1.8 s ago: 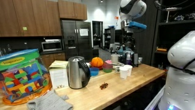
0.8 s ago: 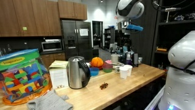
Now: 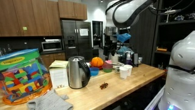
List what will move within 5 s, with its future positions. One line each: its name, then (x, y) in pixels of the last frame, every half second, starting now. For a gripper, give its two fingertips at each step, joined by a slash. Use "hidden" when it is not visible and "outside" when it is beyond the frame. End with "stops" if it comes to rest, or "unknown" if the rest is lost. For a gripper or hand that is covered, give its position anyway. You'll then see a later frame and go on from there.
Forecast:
gripper: (112, 56)/(107, 61) (103, 56)/(99, 63) (103, 59)/(102, 67) (99, 61)/(98, 68) (86, 64)/(87, 72) (79, 66)/(84, 75) (84, 68)/(90, 77) (87, 68)/(95, 77) (86, 65)/(94, 74) stops

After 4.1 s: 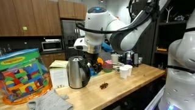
gripper: (86, 65)/(94, 73) (87, 66)/(95, 74) (87, 66)/(95, 74) (87, 66)/(95, 74) (87, 66)/(95, 74) (87, 66)/(95, 75) (87, 66)/(95, 75) (86, 65)/(94, 74) (85, 61)/(93, 70) (86, 59)/(94, 68) (87, 60)/(94, 69)

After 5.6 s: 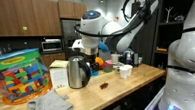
gripper: (86, 63)/(93, 72) (86, 64)/(93, 72) (86, 64)/(93, 72) (86, 64)/(93, 72) (86, 64)/(93, 72) (86, 64)/(93, 72) (86, 64)/(93, 72) (86, 64)/(93, 72) (86, 59)/(93, 68) stops

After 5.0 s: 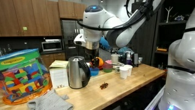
gripper: (87, 59)/(93, 67) (83, 56)/(88, 65) (82, 60)/(85, 71) (83, 60)/(86, 71) (79, 63)/(83, 73) (80, 66)/(87, 75) (80, 63)/(88, 72) (80, 61)/(88, 70) (83, 64)/(91, 73) (85, 63)/(93, 72) (86, 63)/(94, 72)

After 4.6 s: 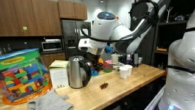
gripper: (85, 63)/(94, 72) (86, 63)/(94, 71) (87, 62)/(95, 71) (87, 63)/(95, 71) (86, 63)/(94, 71) (85, 64)/(94, 72) (85, 63)/(93, 71) (85, 63)/(93, 71) (85, 63)/(94, 70) (88, 56)/(97, 64) (88, 48)/(96, 56)

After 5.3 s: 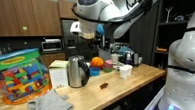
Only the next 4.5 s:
gripper: (85, 43)/(92, 52) (71, 39)/(78, 49) (69, 43)/(76, 52) (66, 48)/(73, 57) (64, 45)/(72, 52) (66, 42)/(73, 48) (72, 43)/(80, 49) (74, 45)/(82, 52) (75, 47)/(83, 53) (78, 47)/(85, 52)

